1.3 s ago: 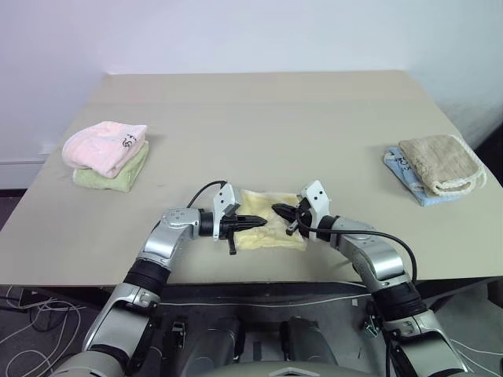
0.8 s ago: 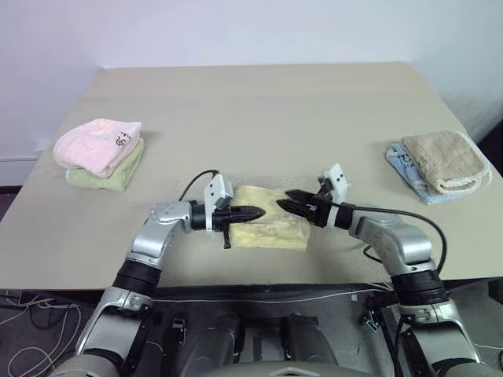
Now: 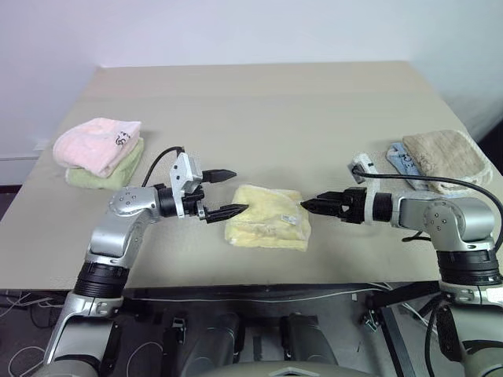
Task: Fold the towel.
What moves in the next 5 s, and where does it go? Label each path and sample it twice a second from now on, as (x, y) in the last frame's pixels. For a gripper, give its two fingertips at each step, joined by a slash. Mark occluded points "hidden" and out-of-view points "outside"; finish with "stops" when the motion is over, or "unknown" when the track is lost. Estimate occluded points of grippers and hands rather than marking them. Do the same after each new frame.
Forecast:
yellow towel: (268, 218) (268, 218) (265, 216) (264, 215) (331, 147) (387, 136) (435, 143) (459, 147) (458, 149) (467, 150) (464, 149)
left gripper: (249, 206)/(237, 174) (248, 209)/(236, 177) (247, 213)/(235, 181) (246, 216)/(234, 183) (267, 182)/(249, 153) (274, 178)/(255, 150) (276, 182)/(257, 155) (278, 185)/(259, 158) (278, 185)/(260, 158) stops
right gripper: (300, 203)/(309, 202) (286, 217)/(291, 221) (280, 215)/(284, 218) (281, 214)/(284, 216) (346, 147)/(349, 150) (396, 136)/(398, 140) (438, 144)/(440, 149) (456, 151)/(458, 156) (454, 152)/(456, 157) (478, 150)/(478, 159) (495, 150)/(494, 163)

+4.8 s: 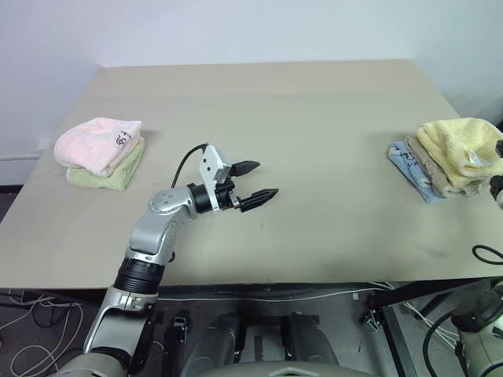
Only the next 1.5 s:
left gripper: (279, 189)/(261, 163) (278, 188)/(260, 160) (267, 203)/(252, 171) (244, 207)/(225, 178)
right gripper: (495, 150)/(494, 163) outside (343, 151)/(368, 129) (296, 194)/(312, 169)

